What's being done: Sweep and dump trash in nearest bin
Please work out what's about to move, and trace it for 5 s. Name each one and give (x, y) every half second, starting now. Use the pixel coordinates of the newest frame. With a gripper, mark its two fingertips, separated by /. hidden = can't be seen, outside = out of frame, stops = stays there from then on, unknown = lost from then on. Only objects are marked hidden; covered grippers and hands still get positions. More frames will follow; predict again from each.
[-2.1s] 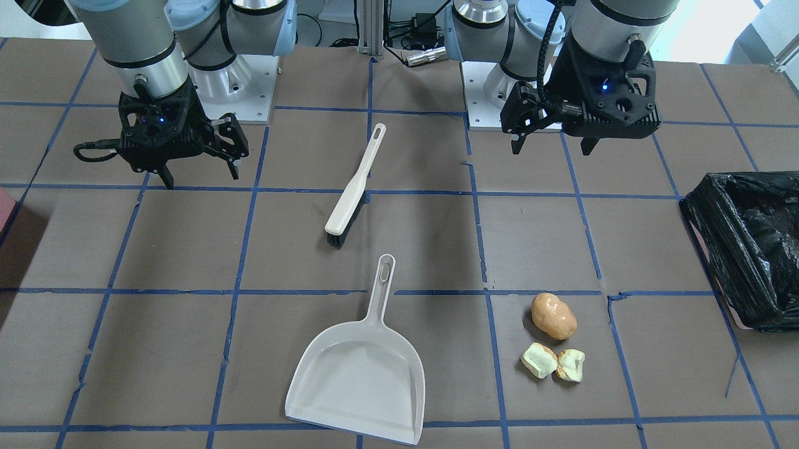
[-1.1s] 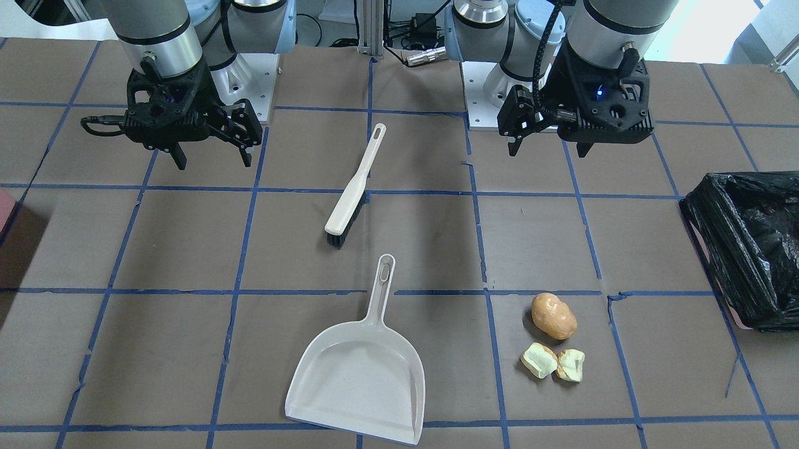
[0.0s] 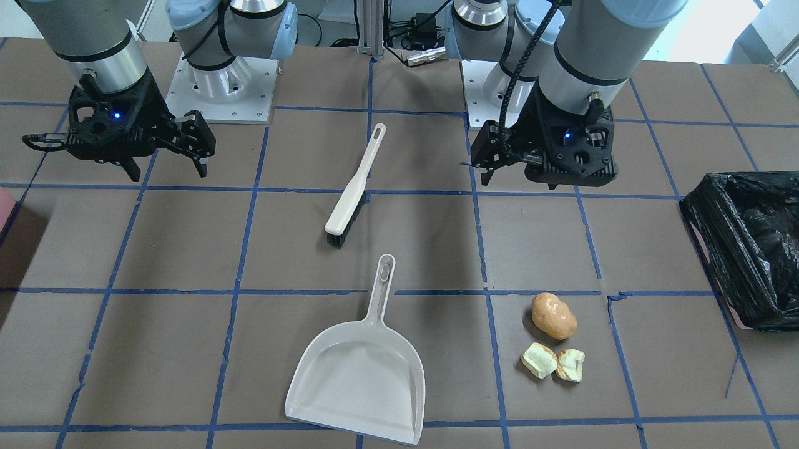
white dustpan: (361, 365) (361, 365) (361, 365) (361, 365) (361, 365) (356, 367) (371, 367) (447, 356) (520, 345) (566, 327) (612, 309)
robot's left gripper: (547, 183)/(487, 179) (483, 226)/(426, 215) (429, 266)/(380, 252) (404, 280)/(359, 264) (399, 286)/(358, 272) (387, 285)/(367, 278) (399, 289)/(382, 284) (478, 279)/(460, 272) (570, 259)/(553, 249) (657, 238)/(641, 226) (714, 232)/(700, 218)
robot's right gripper: (202, 174)/(140, 177) (203, 174)/(142, 179) (204, 175)/(143, 179) (204, 174)/(143, 179) (205, 175)/(143, 179) (205, 175)/(144, 179) (208, 171)/(147, 175) (233, 159)/(176, 160) (281, 154)/(229, 148) (330, 148)/(283, 138) (355, 153)/(313, 140)

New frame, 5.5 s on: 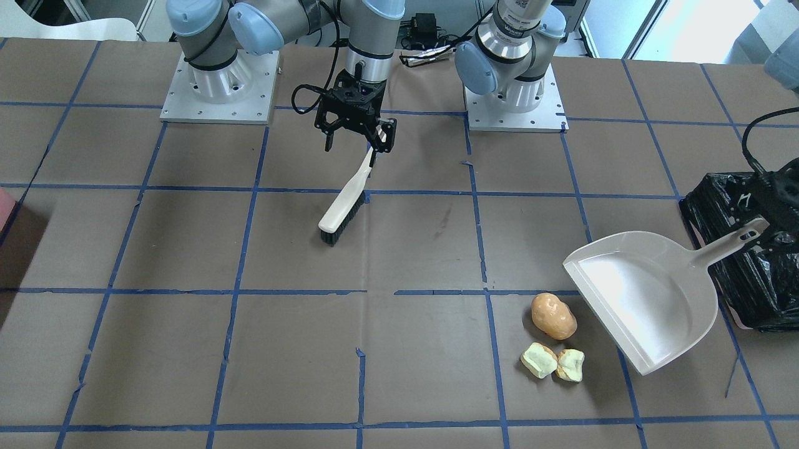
white hand brush: (351, 190) (351, 190) (351, 190) (351, 190) (353, 190) (355, 191) (357, 192) (373, 198) (391, 206) (430, 244) (468, 282)
white dustpan: (655, 292) (669, 311) (655, 317) (638, 322) (635, 323) (633, 323) (631, 324) (632, 327) (633, 329) (630, 327) (626, 325)
robot's left gripper: (737, 250)/(724, 235) (758, 276)/(747, 260) (737, 298)/(728, 282) (723, 302)/(716, 286) (716, 307)/(709, 291) (714, 308)/(707, 292) (713, 308)/(707, 292) (715, 308)/(707, 292) (715, 308)/(707, 292) (709, 308)/(702, 292) (706, 305)/(699, 289)
robot's right gripper: (369, 166)/(329, 151) (377, 173)/(339, 157) (382, 175)/(346, 159) (378, 170)/(344, 154) (386, 168)/(351, 154) (388, 167)/(357, 155) (379, 166)/(366, 161) (381, 165)/(371, 161) (405, 171)/(393, 168) (428, 193)/(416, 192) (473, 229)/(461, 230)

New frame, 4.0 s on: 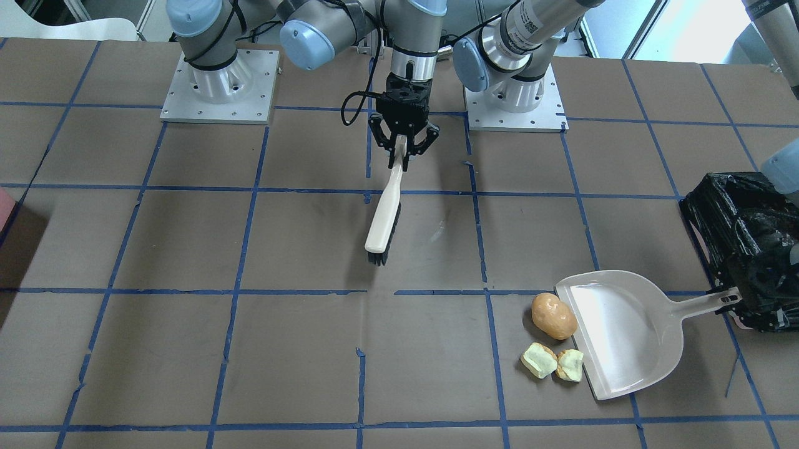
white hand brush: (388, 203) (427, 241) (466, 279) (497, 314) (505, 341) (519, 335) (541, 317) (564, 297) (586, 278) (587, 271) (558, 297)
white dustpan: (633, 329) (630, 327) (627, 325) (624, 323) (624, 323) (624, 323) (624, 323) (624, 324) (623, 325) (610, 331) (605, 333)
brown potato: (554, 316) (554, 316) (554, 316) (554, 316) (554, 316) (554, 316) (571, 309) (591, 301) (609, 294) (580, 302) (580, 300)
pale yellow bread piece: (539, 360) (539, 360) (539, 360) (539, 360) (539, 360) (543, 357) (555, 349) (567, 339) (578, 330) (562, 336) (558, 340)
pale yellow bread piece: (569, 364) (568, 364) (567, 363) (567, 363) (567, 363) (568, 363) (582, 355) (599, 345) (613, 337) (600, 355) (595, 360)
robot's left gripper: (715, 308)/(708, 292) (710, 308)/(703, 292) (706, 305)/(699, 289) (706, 305)/(700, 289) (707, 305)/(700, 289) (707, 305)/(700, 289) (708, 305)/(701, 289) (708, 305)/(700, 289) (705, 306)/(698, 289) (685, 310)/(678, 295) (680, 311)/(673, 295)
robot's right gripper: (403, 170)/(391, 168) (425, 190)/(413, 190) (470, 227)/(458, 228) (486, 264)/(474, 267) (490, 293)/(479, 297) (502, 288)/(491, 292) (526, 270)/(515, 274) (562, 248)/(551, 252) (578, 229)/(565, 231) (584, 214)/(570, 216) (556, 238)/(542, 242)

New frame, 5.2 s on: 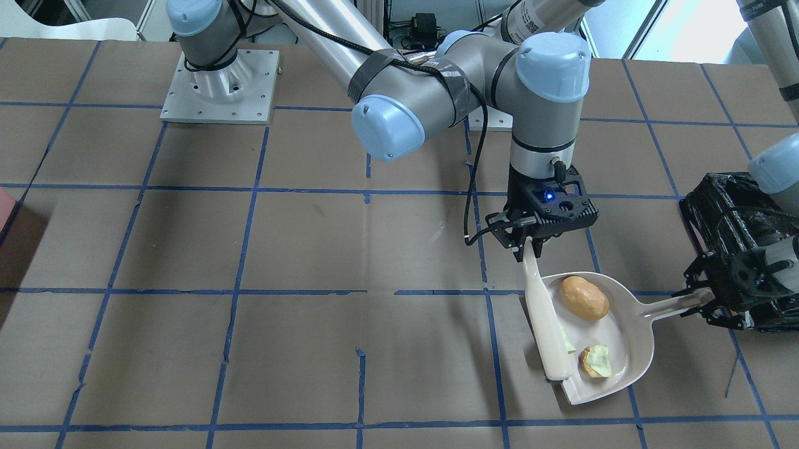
white hand brush: (542, 313) (528, 319) (513, 326) (491, 328) (451, 306) (404, 274) (364, 228) (343, 189) (339, 179) (349, 188) (360, 197)
white dustpan: (605, 333) (621, 331) (636, 330) (691, 310) (739, 276) (780, 238) (798, 209) (798, 192) (798, 182) (798, 178) (798, 175)
brown potato: (584, 297) (604, 296) (624, 295) (673, 272) (725, 244) (775, 215) (798, 189) (798, 169) (798, 160) (787, 205) (777, 249)
pale yellow bread piece: (559, 340) (582, 341) (604, 342) (672, 324) hidden hidden hidden hidden hidden hidden hidden
pale yellow bread piece: (595, 360) (620, 359) (645, 358) (710, 338) hidden hidden hidden hidden hidden hidden hidden
robot's left gripper: (680, 311)/(672, 295) (682, 307)/(674, 291) (697, 299)/(687, 284) (734, 267)/(721, 252) (778, 239)/(763, 226) outside outside outside outside outside outside
robot's right gripper: (535, 254)/(520, 258) (505, 273)/(491, 276) (502, 274)/(489, 277) (489, 276)/(476, 279) (443, 265)/(429, 267) (402, 231)/(388, 232) (368, 183)/(355, 183) (345, 142)/(332, 142) (344, 143)/(331, 143) (354, 154)/(341, 155) (361, 162)/(349, 163)

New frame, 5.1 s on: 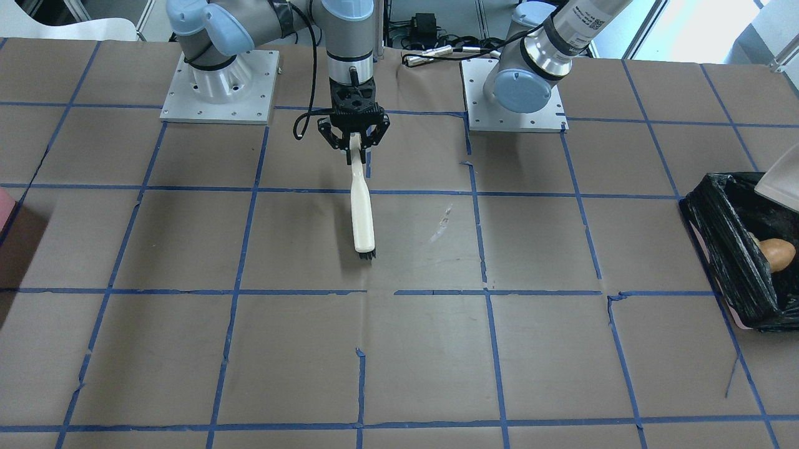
white hand brush: (361, 198) (361, 198) (361, 198) (361, 198) (361, 198) (362, 198) (359, 198) (348, 196) (337, 194) stops
white dustpan: (798, 175) (798, 169) (798, 164) (798, 158) (794, 185) (790, 212) (767, 245) (692, 293) (617, 342) (548, 366) (485, 369)
robot's left gripper: outside outside outside outside outside outside outside (792, 249)/(774, 233) (703, 286)/(686, 270) (618, 303)/(601, 289) (547, 302)/(530, 291)
robot's right gripper: (362, 162)/(350, 163) (362, 162)/(351, 163) (361, 161)/(350, 162) (362, 161)/(351, 162) (365, 160)/(354, 161) (365, 161)/(354, 162) (366, 160)/(352, 161) (370, 159)/(348, 161) (370, 164)/(341, 166) (348, 176)/(299, 177) (308, 191)/(254, 190)

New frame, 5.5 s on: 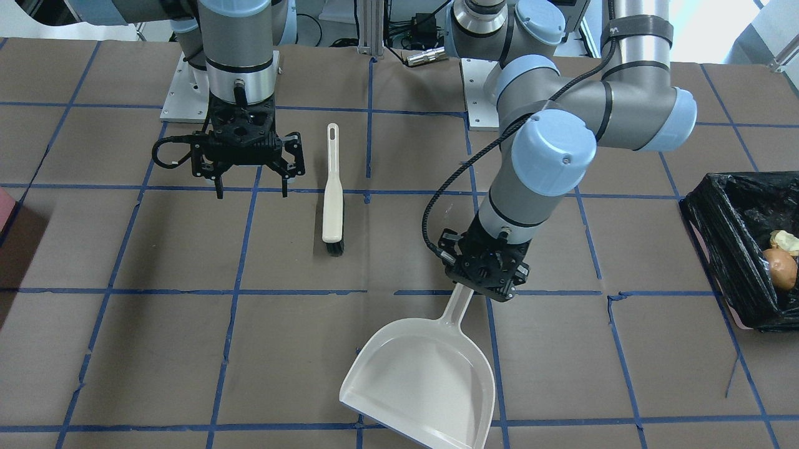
white dustpan: (426, 370) (395, 370) (365, 370) (352, 367) stops
robot's left gripper: (477, 287)/(460, 278) (423, 286)/(406, 280) (390, 289)/(373, 284) (382, 284)/(366, 280) (390, 279)/(352, 272) (437, 268)/(385, 262) (511, 210)/(455, 204) (557, 144)/(495, 139) (572, 129)/(509, 127) stops
robot's right gripper: (283, 195)/(225, 196) (259, 192)/(197, 194) (232, 196)/(167, 199) (225, 197)/(160, 202) (218, 198)/(153, 204) (219, 182)/(154, 187) (223, 164)/(160, 170) (234, 160)/(172, 167) (229, 158)/(167, 164) stops

